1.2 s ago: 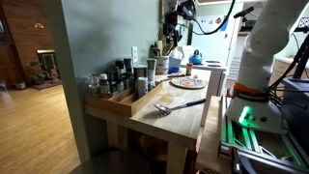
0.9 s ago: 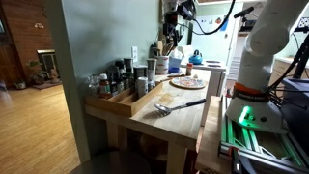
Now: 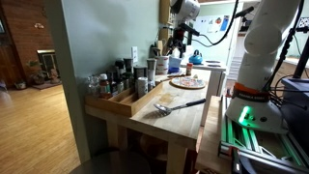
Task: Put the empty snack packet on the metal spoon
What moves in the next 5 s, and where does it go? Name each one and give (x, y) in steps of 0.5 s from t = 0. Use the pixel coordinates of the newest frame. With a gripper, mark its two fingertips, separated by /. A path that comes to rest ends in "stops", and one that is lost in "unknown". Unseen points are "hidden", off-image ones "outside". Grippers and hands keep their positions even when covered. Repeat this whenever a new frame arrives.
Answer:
orange and silver snack packet: (176, 76) (176, 76) (176, 76) (176, 76) (176, 76) (176, 76) (175, 76) (175, 75) (178, 74) (182, 72) (185, 72)
gripper: (181, 58)/(171, 55) (183, 75)/(173, 71) (186, 78)/(176, 73) (184, 76)/(175, 71) (183, 74)/(174, 68) (183, 75)/(174, 70) (180, 76)/(175, 73) (178, 75)/(178, 75) (183, 72)/(183, 72) (189, 71)/(189, 71) (193, 72)/(193, 72)

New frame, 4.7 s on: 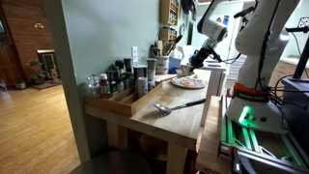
orange and silver snack packet: (184, 72) (185, 72) (186, 73) (184, 76) (181, 83) (180, 89) (177, 94) (172, 101) (172, 105) stops
gripper: (191, 72)/(191, 72) (194, 72)/(194, 72) (196, 71)/(196, 71) (192, 73)/(192, 73) (188, 78)/(188, 78) (186, 84)/(186, 84) (185, 89)/(185, 89) (177, 91)/(178, 90) (173, 88)/(177, 86) (176, 72)/(176, 70) (181, 53)/(178, 51)

